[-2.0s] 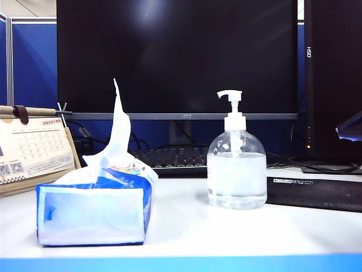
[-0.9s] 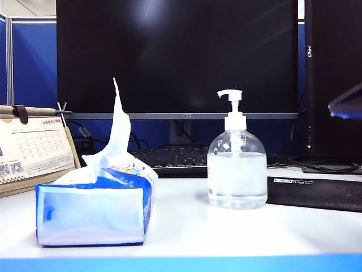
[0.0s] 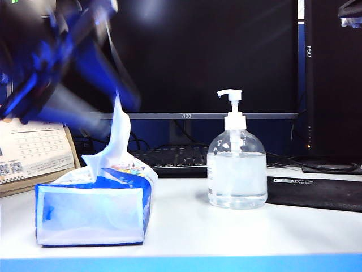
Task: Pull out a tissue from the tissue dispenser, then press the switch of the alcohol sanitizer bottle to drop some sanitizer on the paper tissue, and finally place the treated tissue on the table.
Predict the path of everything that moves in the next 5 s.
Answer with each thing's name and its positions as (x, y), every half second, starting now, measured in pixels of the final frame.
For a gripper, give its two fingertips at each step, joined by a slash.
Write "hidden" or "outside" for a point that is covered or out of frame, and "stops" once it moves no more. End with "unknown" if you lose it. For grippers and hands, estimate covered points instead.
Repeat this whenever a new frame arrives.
white paper tissue: (113, 144) (113, 144) (112, 145) (118, 145) (132, 139) (148, 102) (181, 36) (176, 57) (192, 89) (205, 95) (215, 105)
blue and white tissue pack: (97, 201) (97, 201) (97, 201) (100, 201) (108, 201) (164, 182) (180, 187) stops
robot's left gripper: (114, 135)/(146, 109) (114, 131)/(148, 105) (111, 143)/(147, 117) (111, 169)/(135, 157) (133, 161)/(137, 159) (160, 58)/(162, 55) outside outside (174, 27)/(176, 23) (201, 34)/(202, 29) (199, 46)/(200, 41)
robot's right gripper: (346, 1)/(350, 8) (347, 21)/(352, 28) (347, 26)/(352, 32) (347, 32)/(353, 38) (349, 43)/(354, 49) (349, 47)/(354, 53) (349, 47)/(354, 53) (348, 41)/(353, 47) outside/(351, 1) (304, 24)/(309, 30) (288, 28)/(293, 33)

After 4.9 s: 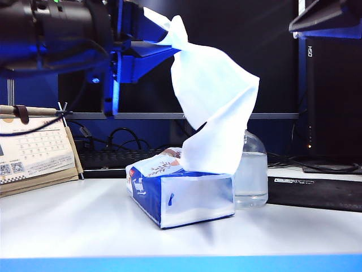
white paper tissue: (213, 103) (220, 113) (228, 122) (220, 121) (220, 123) (221, 125) (222, 125) (220, 125) (217, 124) stops
robot's left gripper: (194, 41)/(195, 36) (209, 74)/(210, 70) (226, 78)/(227, 74) (210, 86)/(211, 83) (212, 105)/(213, 102) (224, 99)/(225, 96) (224, 100)/(225, 97) (222, 100)/(223, 97) (224, 99)/(225, 96) (214, 101)/(215, 98) (216, 101)/(217, 98)
robot's right gripper: (292, 19)/(297, 24) (279, 32)/(284, 36) (259, 38)/(263, 42) (245, 58)/(249, 62) (229, 54)/(233, 57) (228, 64)/(232, 67) (229, 77)/(233, 80) (230, 51)/(231, 52) (225, 84)/(225, 85) (225, 85)/(225, 86) (225, 87)/(225, 88)

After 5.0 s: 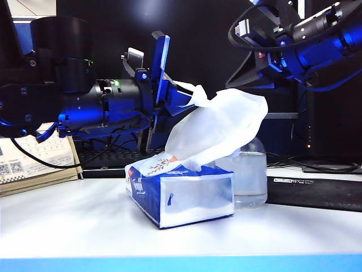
robot's right gripper: (225, 87)/(225, 88) (227, 92)/(227, 92) (231, 106)/(232, 106) (235, 130)/(236, 130) (227, 77)/(227, 77) (224, 84)/(224, 84) (218, 57)/(219, 57) (221, 77)/(222, 78) (220, 87)/(220, 87) (221, 88)/(222, 88) (216, 94)/(217, 94)

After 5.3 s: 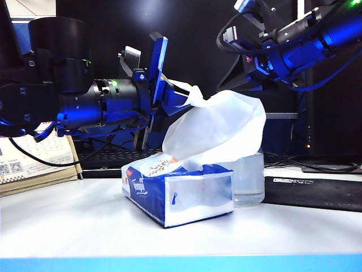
white paper tissue: (215, 128) (214, 127) (207, 121) (200, 115) (184, 104) (152, 88) (100, 95) (58, 138) (36, 173) (43, 195) (48, 201)
robot's left gripper: (211, 100)/(212, 97) (211, 100)/(212, 98) (208, 101)/(209, 98) (198, 65)/(199, 62) (187, 56)/(188, 54) (147, 26)/(148, 24) (95, 33)/(97, 31) (55, 102)/(57, 101) (36, 133)/(39, 132) (14, 155)/(33, 148) outside/(45, 145)
robot's right gripper: (216, 95)/(217, 95) (216, 98)/(217, 98) (218, 88)/(219, 89) (228, 75)/(228, 75) (261, 9)/(261, 9) outside outside (339, 55)/(339, 56) (346, 117)/(347, 118) (346, 127)/(347, 128) (339, 122)/(340, 123)

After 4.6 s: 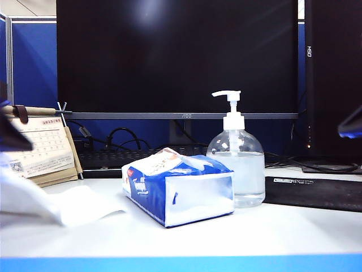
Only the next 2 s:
white paper tissue: (44, 199) (49, 201) (54, 202) stops
robot's left gripper: (2, 160)/(38, 145) (5, 166)/(56, 137) (29, 126)/(78, 106) (8, 51)/(33, 37) outside
robot's right gripper: (344, 125)/(345, 126) (338, 122)/(339, 123) (326, 99)/(327, 100) (313, 59)/(313, 60) outside

